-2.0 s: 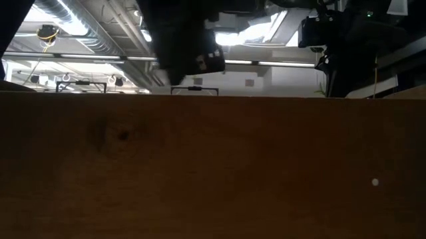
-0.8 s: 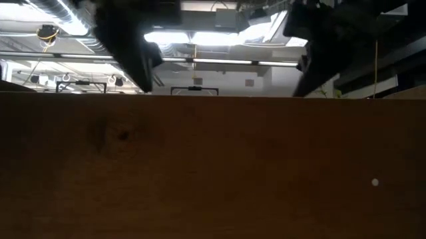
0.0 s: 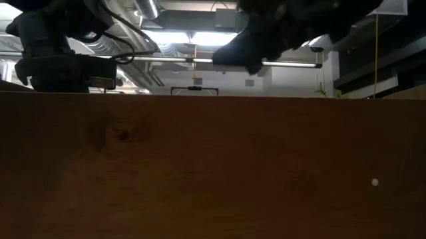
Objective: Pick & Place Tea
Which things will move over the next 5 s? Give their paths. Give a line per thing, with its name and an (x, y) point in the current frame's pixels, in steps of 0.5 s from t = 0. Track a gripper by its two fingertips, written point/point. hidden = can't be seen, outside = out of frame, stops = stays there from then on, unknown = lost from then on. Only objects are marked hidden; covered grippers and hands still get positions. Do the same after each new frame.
robot's left gripper: (81, 148)/(80, 147) (82, 153)/(80, 151) (87, 167)/(87, 167) (115, 169)/(116, 169) (132, 164)/(134, 163) (144, 159)/(146, 158) (153, 155)/(155, 154) (153, 171)/(156, 170) (152, 171)/(155, 170) (152, 171)/(155, 170) (156, 168)/(159, 166)
robot's right gripper: (213, 61)/(212, 64) (186, 98)/(186, 101) (191, 107)/(192, 109) (189, 104)/(195, 114) (181, 126)/(189, 138) (180, 131)/(188, 143) (178, 143)/(186, 154) (176, 136)/(184, 149) (197, 148)/(205, 156) (199, 148)/(207, 154) (199, 144)/(206, 152)

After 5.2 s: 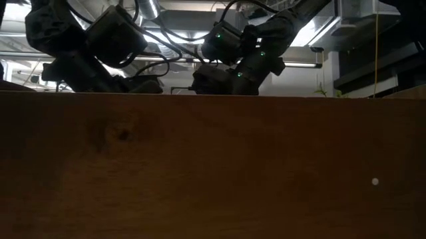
peach-coloured Ahmad tea sachet: hidden hidden hidden hidden hidden hidden hidden hidden hidden (210, 106) (213, 88)
robot's left gripper: (159, 166)/(162, 164) (165, 160)/(169, 158) (167, 158)/(170, 156) (167, 157)/(171, 155) (171, 154)/(176, 151) (173, 157)/(181, 150) (174, 156)/(178, 152) (176, 154)/(176, 154) (182, 130)/(182, 130) (201, 94)/(201, 94) (199, 78)/(199, 77)
robot's right gripper: (194, 140)/(202, 149) (192, 138)/(199, 147) (195, 142)/(196, 143) (195, 143)/(196, 143) (196, 143)/(196, 144) (196, 144)/(196, 144) (191, 140)/(192, 140) (191, 139)/(192, 140) (192, 107)/(192, 109) (202, 59)/(202, 61) (244, 45)/(243, 48)

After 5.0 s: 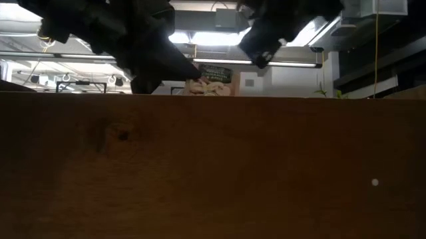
peach-coloured Ahmad tea sachet: (213, 88) (222, 33) (221, 28) (214, 77) (199, 100) (196, 114) (196, 119) hidden hidden hidden hidden
robot's left gripper: (199, 78)/(199, 77) (204, 22)/(204, 22) (195, 21)/(195, 21) (193, 58)/(193, 58) (174, 85)/(174, 84) (181, 90)/(181, 75) (215, 110)/(219, 95) (230, 124)/(234, 116) stops
robot's right gripper: (244, 45)/(243, 48) (272, 44)/(270, 47) (277, 49)/(276, 52) (280, 47)/(278, 50) (280, 47)/(278, 51) (280, 48)/(278, 51) (284, 68)/(283, 71) (285, 120)/(285, 122) (278, 146)/(278, 145) (263, 153)/(264, 150) (265, 164)/(266, 161)

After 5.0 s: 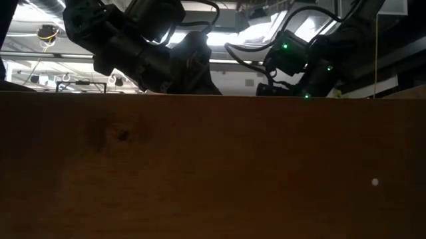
vanilla-apple Ahmad tea sachet: hidden hidden hidden hidden (253, 113) (251, 98) (249, 95) (248, 101) (249, 107) (251, 108) (254, 90)
robot's left gripper: (231, 123)/(235, 116) (231, 123)/(235, 117) (231, 123)/(235, 117) (239, 85)/(239, 82) (231, 87)/(230, 93) (229, 90)/(229, 96) (232, 93)/(232, 93) (231, 93)/(231, 94) (217, 118)/(217, 118) (219, 120)/(219, 120) (235, 97)/(235, 97)
robot's right gripper: (265, 164)/(266, 161) (268, 165)/(268, 163) (265, 161)/(265, 161) (257, 125)/(258, 125) (251, 110)/(251, 110) (249, 98)/(249, 98) (249, 92)/(248, 93) (249, 91)/(248, 94) (250, 85)/(245, 101) (262, 93)/(254, 102) (258, 99)/(255, 102)

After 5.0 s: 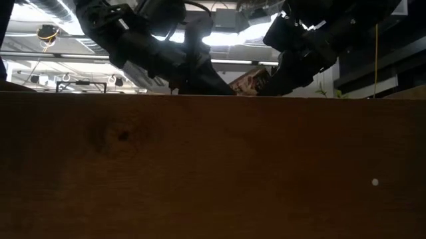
vanilla-apple Ahmad tea sachet: (254, 90) (253, 91) (253, 92) (251, 89) (248, 83) (245, 78) (233, 55) (216, 20) (212, 3) (219, 2) (227, 21)
robot's left gripper: (235, 97)/(235, 97) (234, 97)/(234, 97) (236, 95)/(239, 85) (250, 80)/(254, 70) (254, 71)/(257, 63) (257, 65)/(257, 64) (244, 53)/(244, 53) outside outside outside (227, 7)/(227, 4)
robot's right gripper: (258, 99)/(255, 102) (258, 101)/(257, 102) (264, 105)/(264, 105) (261, 99)/(261, 99) (255, 88)/(255, 88) (253, 85)/(253, 86) (263, 81)/(259, 90) (233, 32)/(230, 42) (228, 2)/(225, 13) (226, 14)/(226, 16) (231, 39)/(231, 40)

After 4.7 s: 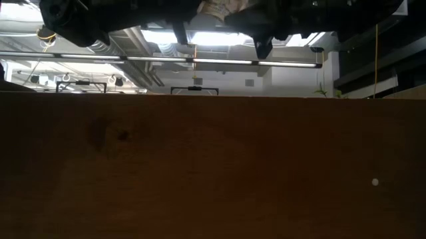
vanilla-apple Ahmad tea sachet: (223, 3) (230, 33) (232, 40) (235, 48) (235, 47) (219, 40) (207, 35) hidden hidden (191, 75) (192, 89)
robot's left gripper: outside (228, 22)/(229, 13) (246, 39)/(248, 24) (246, 35)/(247, 30) (246, 31)/(246, 30) (234, 29)/(234, 29) (221, 9)/(221, 9) outside (222, 35)/(222, 34) (219, 44)/(221, 39) (226, 53)/(231, 35)
robot's right gripper: (227, 22)/(227, 23) (238, 53)/(238, 53) (245, 63)/(244, 64) (247, 68)/(247, 68) (250, 63)/(248, 67) (269, 67)/(264, 81) (283, 85)/(278, 97) (286, 102)/(283, 111) (286, 102)/(283, 111) (282, 103)/(280, 111) (282, 103)/(280, 112)

